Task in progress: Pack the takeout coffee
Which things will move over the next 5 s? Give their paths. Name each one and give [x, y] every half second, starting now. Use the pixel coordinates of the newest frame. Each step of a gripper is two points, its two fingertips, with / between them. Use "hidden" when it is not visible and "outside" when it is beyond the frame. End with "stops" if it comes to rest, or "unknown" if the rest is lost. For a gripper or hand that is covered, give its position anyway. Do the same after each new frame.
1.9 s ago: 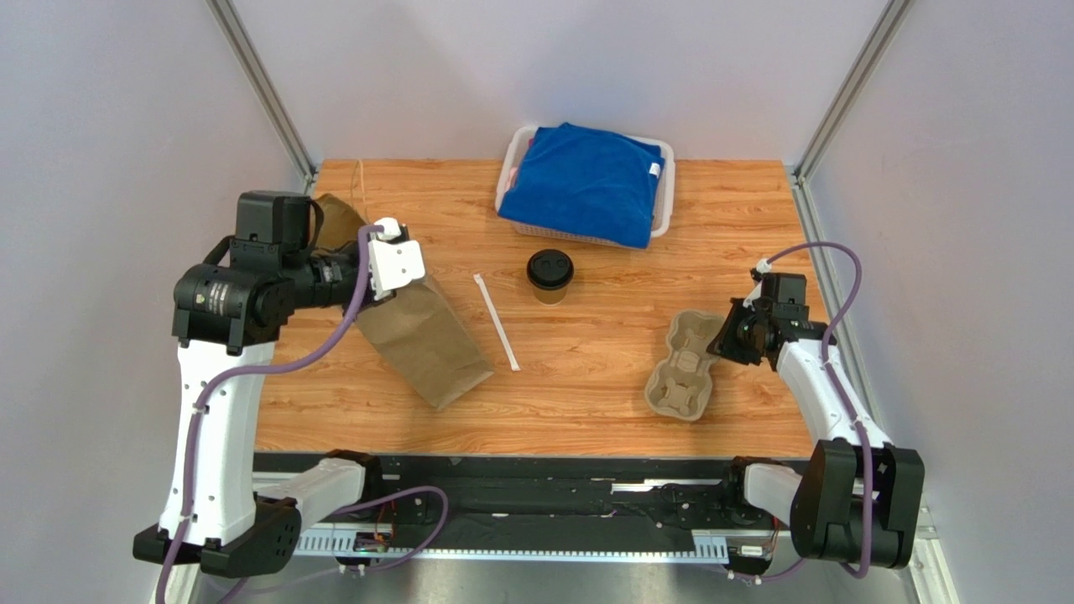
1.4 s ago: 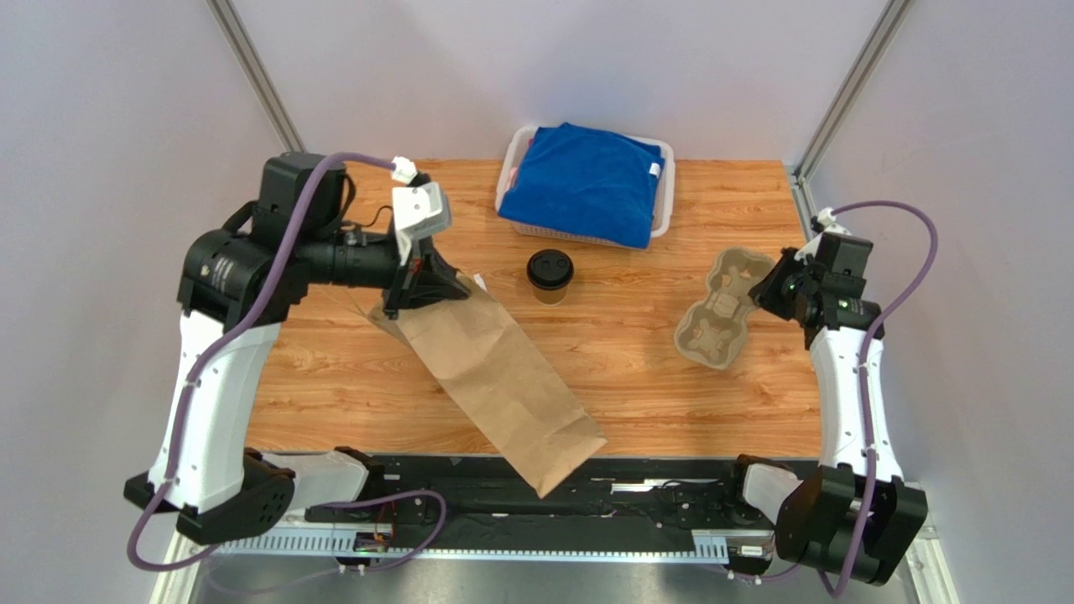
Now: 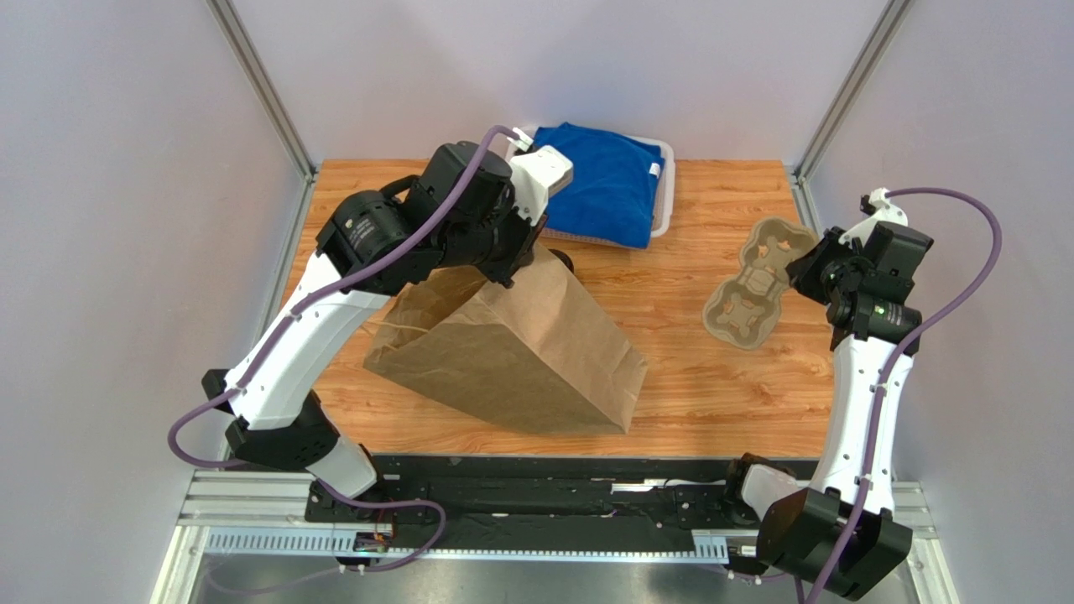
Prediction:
brown paper bag: [508, 342] [512, 327] [512, 309] [508, 306] stops
cardboard cup carrier: [757, 282] [757, 282] [759, 279] [739, 249] [701, 275] [675, 317] [673, 323] [675, 321] [679, 317] [667, 309] [577, 185]
robot's left gripper: [533, 259]/[533, 259] [559, 262]/[559, 262] [587, 259]/[614, 272] [565, 213]/[602, 255] [575, 173]/[589, 244] [629, 232]/[633, 270] [641, 250]/[645, 276] [646, 262]/[648, 273] [644, 261]/[646, 271] [629, 252]/[629, 252] [507, 146]/[507, 146]
robot's right gripper: [792, 267]/[792, 267] [790, 266]/[790, 266] [791, 262]/[791, 262] [781, 223]/[781, 223] [708, 239]/[708, 239] [682, 275]/[682, 275] [678, 279]/[678, 279] [680, 278]/[680, 278] [686, 273]/[686, 273] [675, 277]/[710, 251] [750, 190]/[797, 185]

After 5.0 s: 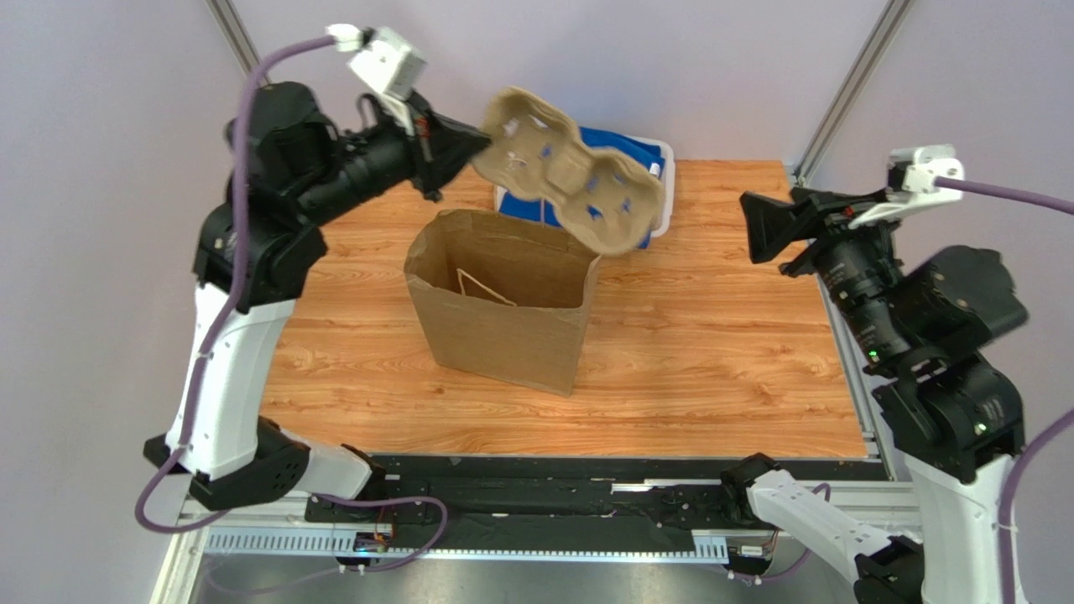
brown paper bag: [503, 305] [503, 305] [503, 305] [525, 309] [555, 327] [547, 345] [542, 342] [544, 341] [581, 337] [582, 345] [572, 357]
cardboard cup carrier: [567, 171] [474, 145] [447, 151] [453, 164] [475, 183] [494, 199] [497, 198] [495, 195] [492, 223] [488, 231] [493, 253]
robot's left gripper: [492, 137]/[492, 137] [375, 123]/[375, 123] [357, 148]/[357, 148] [364, 157]/[364, 157] [389, 166]/[389, 166] [410, 173]/[410, 173] [413, 173]/[413, 173] [412, 171]/[412, 171] [410, 193]/[410, 193] [410, 180]/[410, 180] [435, 199]/[435, 199]
robot's right gripper: [743, 192]/[787, 188] [597, 248]/[626, 247] [570, 279]/[599, 277] [601, 292]/[601, 292] [654, 315]/[654, 315] [626, 301]/[629, 284] [615, 293]/[641, 244] [614, 289]/[630, 272] [637, 256]/[637, 256] [601, 259]/[601, 259] [588, 261]/[588, 261]

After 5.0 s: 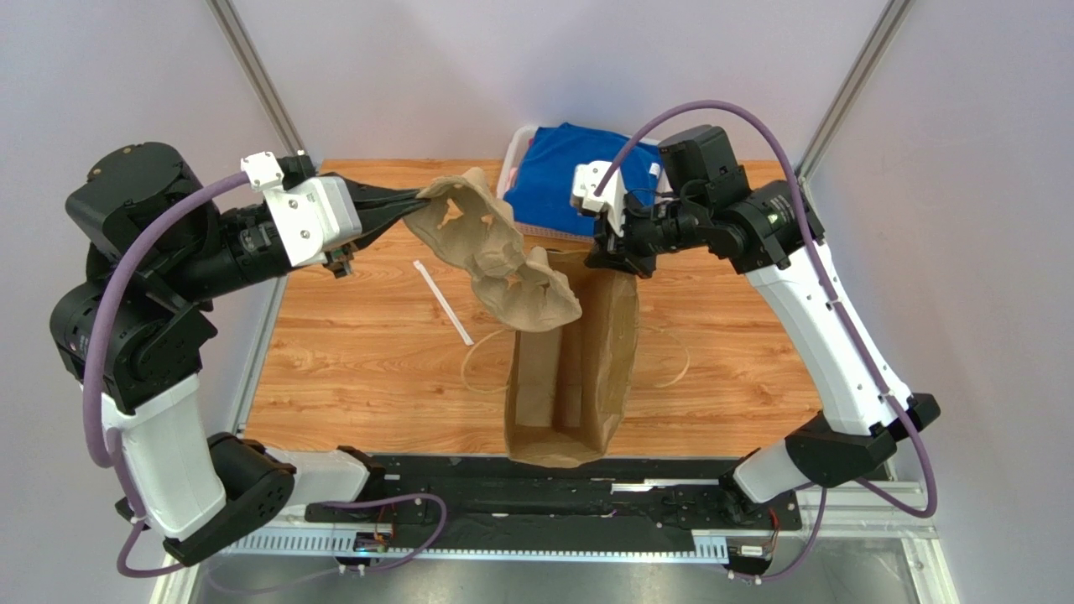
cardboard cup carrier: [492, 252] [531, 293] [422, 189] [390, 313] [386, 356] [381, 361] [379, 359] [384, 354] [336, 203] [420, 150] [490, 178]
robot's left gripper: [432, 196]/[432, 196] [491, 250]/[491, 250] [395, 136]/[395, 136] [342, 270]/[342, 270] [347, 325]/[347, 325] [336, 324]/[348, 332] [340, 326]/[349, 332] [346, 331]/[348, 332] [300, 216]/[300, 216] [306, 119]/[306, 119] [374, 132]/[374, 132]
robot's right gripper: [590, 261]/[590, 261] [581, 254]/[581, 254] [588, 273]/[588, 273] [594, 272]/[594, 272] stops

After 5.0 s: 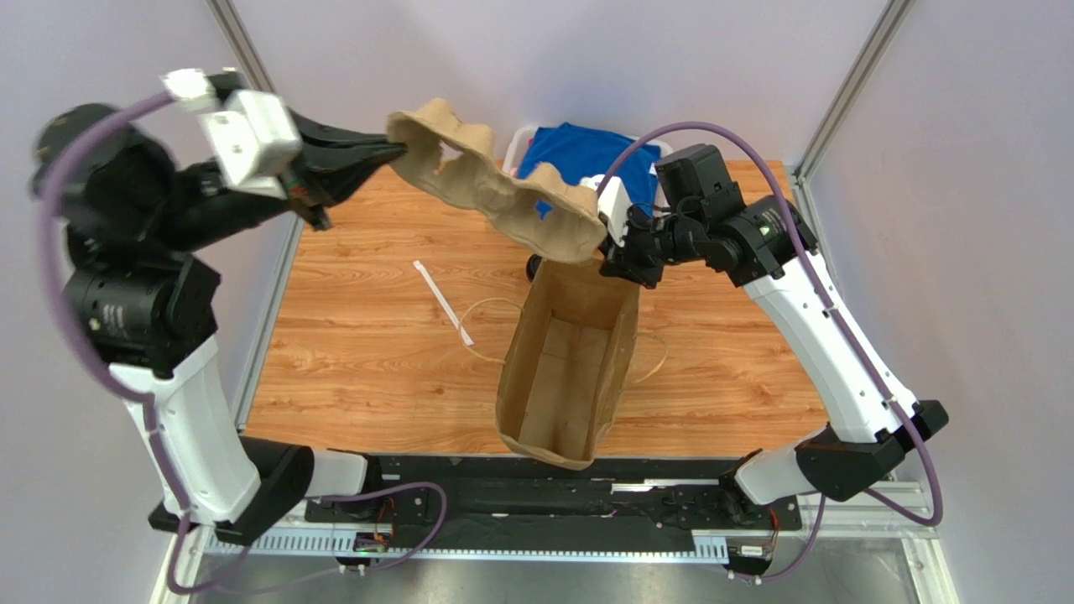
brown paper bag: [567, 361] [569, 363] [577, 367] [585, 369] [581, 374] [560, 379] [564, 379] [562, 378] [572, 364] [593, 361] [623, 342]
cardboard cup carrier: [497, 181] [543, 272] [583, 331] [579, 360] [564, 398] [546, 412] [547, 411] [550, 408] [563, 388] [582, 386] [599, 372]
robot's left gripper: [406, 144]/[406, 144] [493, 243]/[493, 243] [589, 278]/[589, 278] [593, 317]/[593, 317] [568, 349]/[568, 349] [553, 361]/[553, 361] [549, 361]/[546, 367] [568, 331]/[557, 358] [569, 291]/[557, 344] [475, 172]/[504, 209] [488, 244]/[523, 263]
robot's right gripper: [603, 271]/[603, 271] [602, 279]/[602, 279] [595, 273]/[595, 273] [598, 278]/[598, 278] [596, 278]/[596, 278] [594, 287]/[594, 287] [592, 289]/[592, 289] [593, 288]/[593, 288] [617, 284]/[617, 284] [660, 301]/[660, 301] [726, 303]/[726, 303]

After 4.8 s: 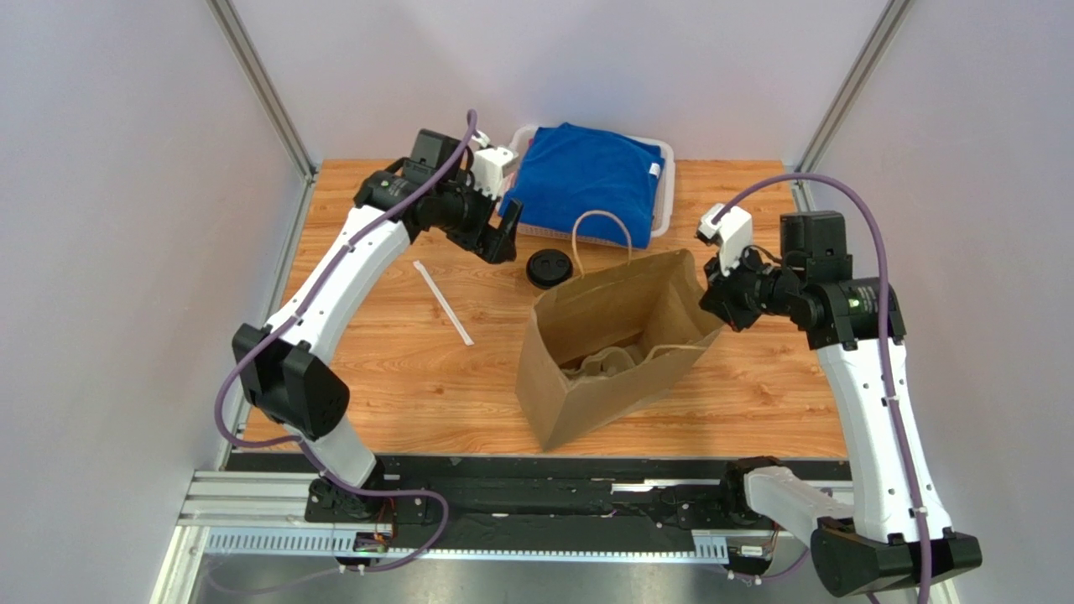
brown paper bag: [614, 346] [644, 335] [655, 333] [654, 336] [654, 336] [654, 336] [652, 342] [644, 355] [642, 372] [639, 383] [628, 384]
cardboard cup carrier: [599, 372] hidden [638, 367] [638, 367] [638, 367] [638, 367] [635, 372] [624, 382] [614, 391] [607, 400] [597, 406]
coffee cup with black lid: [549, 275] [549, 275] [549, 275] [549, 275] [549, 275] [549, 275] [545, 279] [532, 275] [512, 240] [524, 232] [570, 305]
robot's left gripper: [482, 235]/[515, 256] [524, 249]/[558, 273] [531, 245]/[564, 270] [534, 252]/[565, 277] [537, 253]/[567, 278] [534, 254]/[566, 276] [535, 256]/[564, 276] [520, 260]/[550, 281] [492, 218]/[521, 249] [479, 173]/[506, 225] [560, 272]/[554, 345]
robot's right gripper: [703, 304]/[703, 304] [756, 303]/[756, 303] [753, 304]/[753, 304] [753, 304]/[753, 304] [753, 304]/[753, 304] [752, 304]/[752, 304] [751, 304]/[751, 304] [737, 305]/[737, 305] [709, 298]/[709, 298] [682, 299]/[682, 299] [667, 296]/[667, 296]

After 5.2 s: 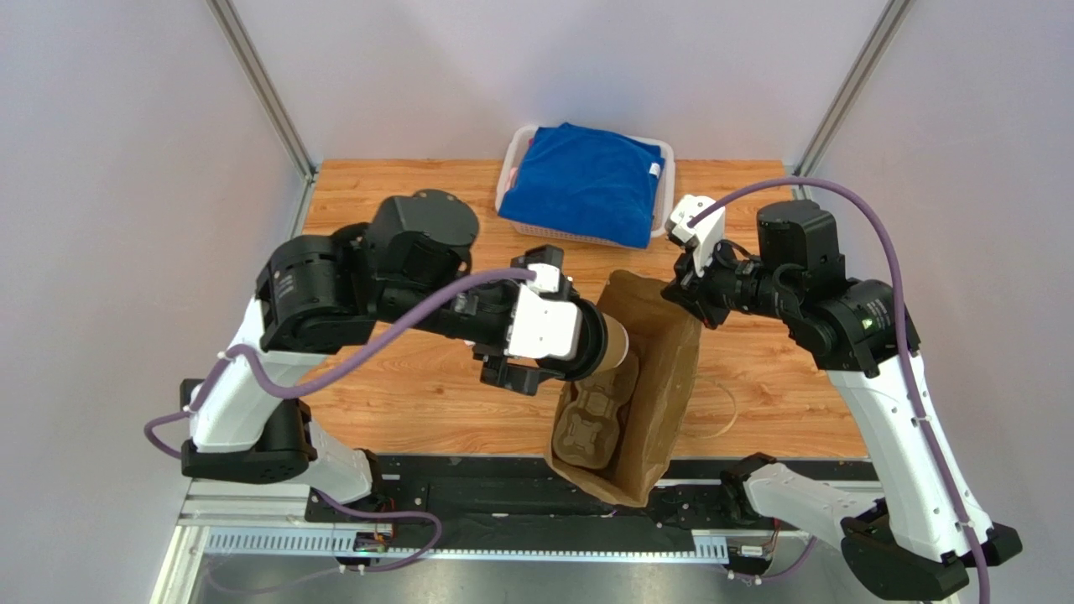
brown paper bag: [626, 386] [623, 388] [619, 386] [619, 392] [616, 399] [597, 391] [594, 391] [594, 396] [586, 398] [588, 395] [590, 389]
cardboard cup carrier: [596, 408] [594, 406] [594, 403] [592, 405] [588, 409] [581, 403] stops
robot's left gripper: [577, 302]/[564, 372] [604, 314]/[587, 380] [625, 306]/[610, 369] [632, 332]/[616, 389] [606, 358]/[589, 408] [603, 354]/[590, 404] [602, 348]/[591, 397] [592, 335]/[585, 386] stops
robot's right gripper: [664, 293]/[664, 293] [659, 292]/[659, 292] [657, 289]/[657, 289] [654, 292]/[654, 292] [649, 296]/[649, 296] [642, 295]/[642, 295] [635, 298]/[635, 298] [636, 299]/[636, 299] [631, 304]/[631, 304] stops

